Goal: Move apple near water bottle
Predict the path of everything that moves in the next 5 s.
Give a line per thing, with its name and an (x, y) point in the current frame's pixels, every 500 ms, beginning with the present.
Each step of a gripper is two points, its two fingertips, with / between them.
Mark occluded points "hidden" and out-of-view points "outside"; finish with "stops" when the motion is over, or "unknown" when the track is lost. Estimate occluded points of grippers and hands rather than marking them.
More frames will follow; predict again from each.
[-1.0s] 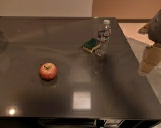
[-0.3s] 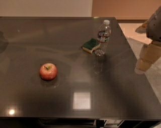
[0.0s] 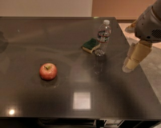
red apple: (48, 72) (48, 72) (48, 72) (48, 72) (48, 72) (48, 72) (48, 72) (49, 71) (52, 69) (67, 62) (81, 59)
robot gripper with tan fingers: (126, 70)/(126, 30) (104, 73)/(106, 34) (83, 78)/(86, 39) (70, 82)/(75, 44) (56, 86)/(63, 49) (50, 87)/(56, 52) (47, 86)/(52, 56) (47, 82)/(51, 60) (50, 77)/(53, 62) (64, 70)/(67, 55) (79, 66)/(82, 52)

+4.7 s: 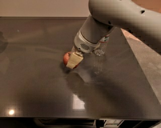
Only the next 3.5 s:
red apple: (71, 60) (86, 59) (101, 58) (109, 57) (112, 56) (112, 55) stops
robot gripper with tan fingers: (69, 67)/(72, 53) (84, 66)/(87, 52) (98, 64)/(102, 50) (105, 63)/(109, 50) (108, 61)/(112, 49) (108, 60)/(112, 49) stops

